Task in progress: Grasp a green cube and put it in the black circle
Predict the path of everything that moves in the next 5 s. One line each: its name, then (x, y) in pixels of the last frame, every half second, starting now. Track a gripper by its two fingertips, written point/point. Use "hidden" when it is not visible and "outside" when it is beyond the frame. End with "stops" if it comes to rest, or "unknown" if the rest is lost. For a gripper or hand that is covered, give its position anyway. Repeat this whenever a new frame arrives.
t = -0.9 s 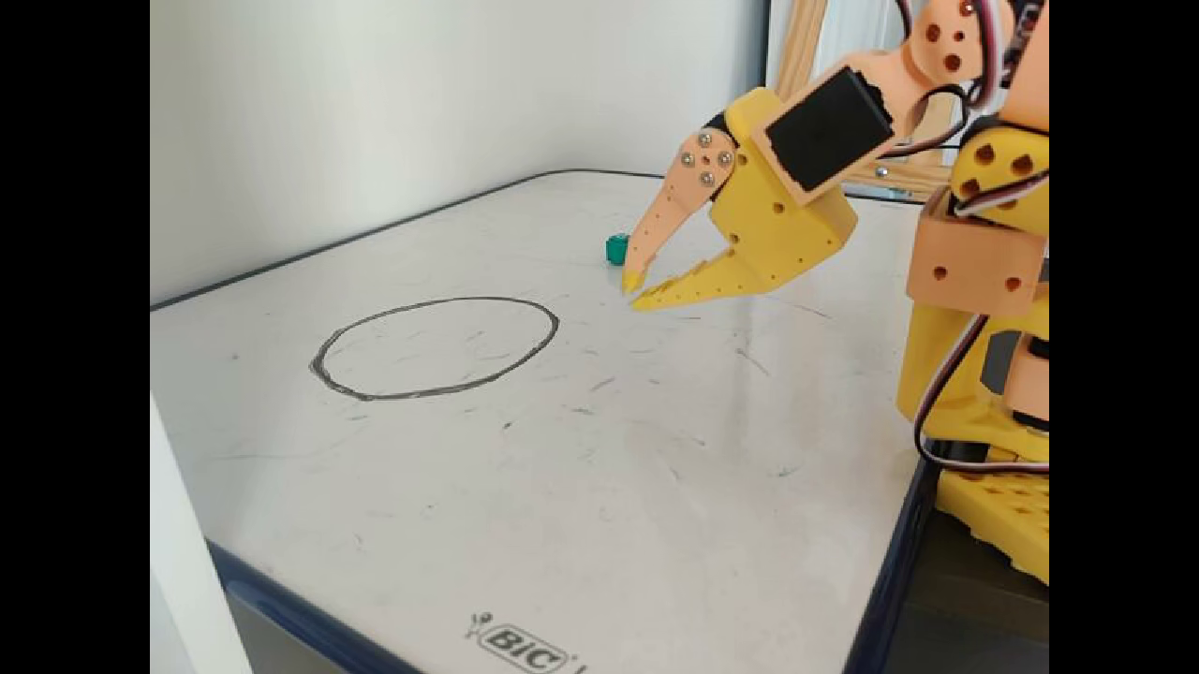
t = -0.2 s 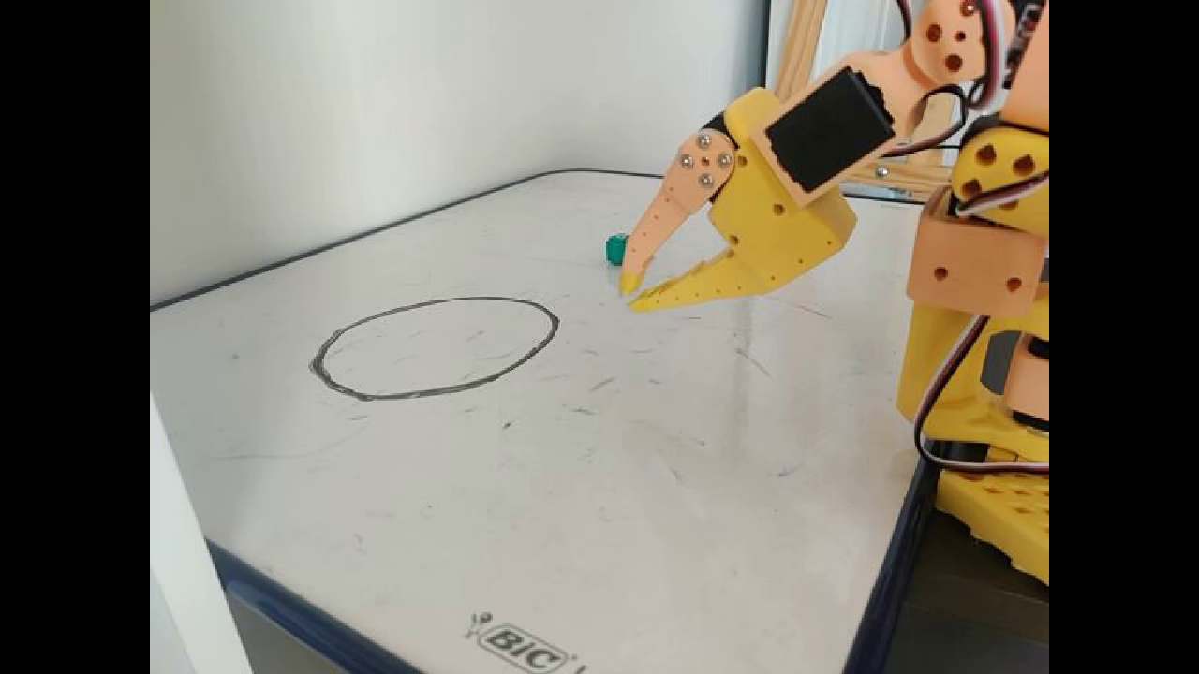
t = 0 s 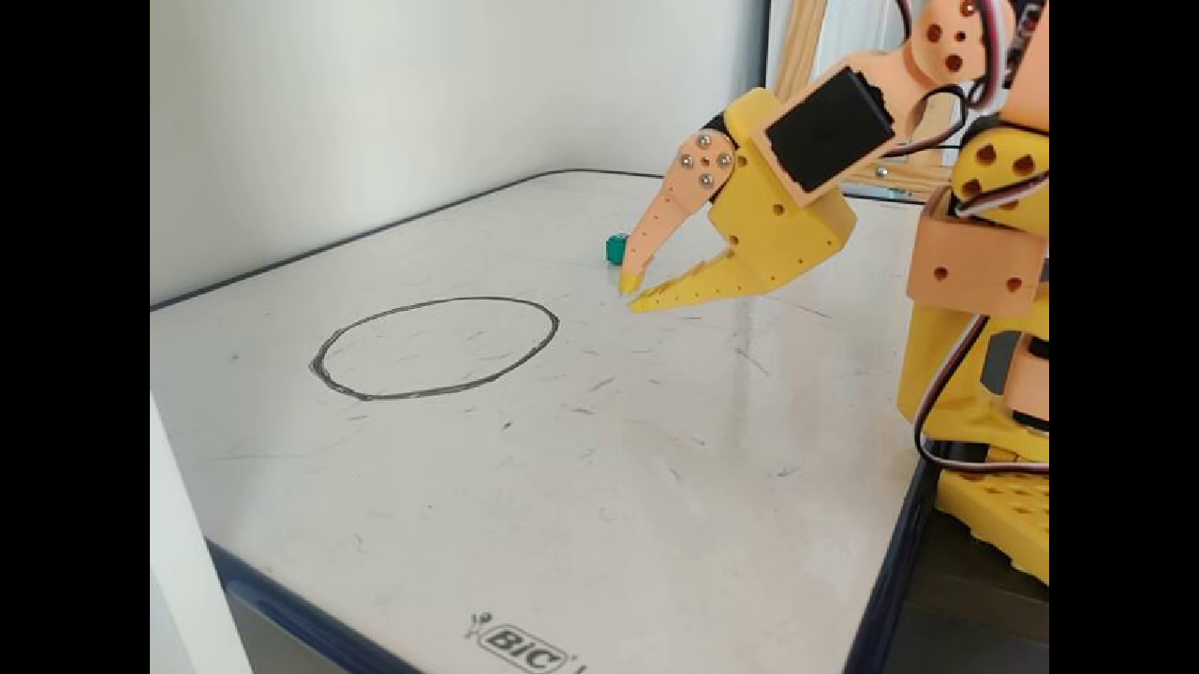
green cube: (620, 249) (620, 249) (620, 249) (620, 249) (620, 249) (620, 249) (621, 249) (625, 250) (629, 251) (577, 179) (472, 204)
gripper: (638, 305)/(638, 305) (642, 302)/(641, 302) (648, 88)/(640, 81) (624, 141)/(596, 133) (634, 193)/(603, 189) (640, 230)/(611, 229) (635, 228)/(607, 227) (636, 241)/(610, 240) (638, 248)/(627, 247) (603, 200)/(593, 198) (469, 174)/(457, 167)

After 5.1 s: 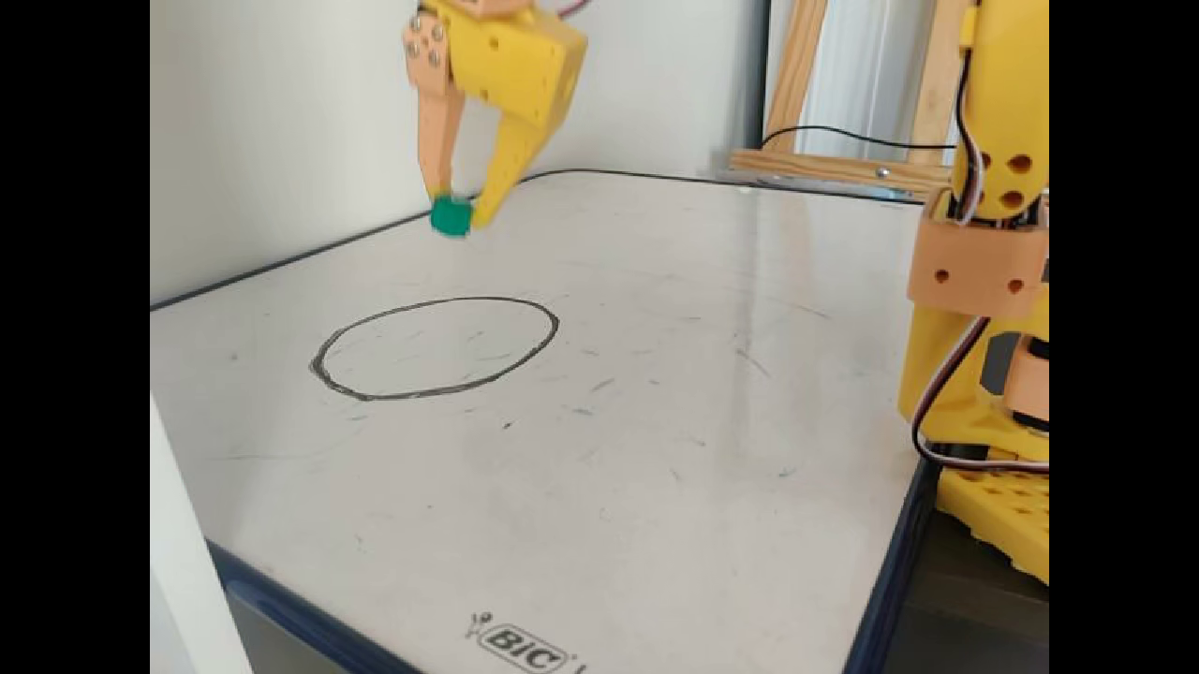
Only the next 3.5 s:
green cube: (450, 215) (436, 290) (433, 311) (434, 319) stops
gripper: (469, 222)/(457, 215) (453, 309)/(443, 303) (453, 309)/(442, 304) (456, 318)/(440, 311) (454, 236)/(438, 227) (597, 111)/(596, 111) (664, 236)/(663, 235) (663, 292)/(663, 292)

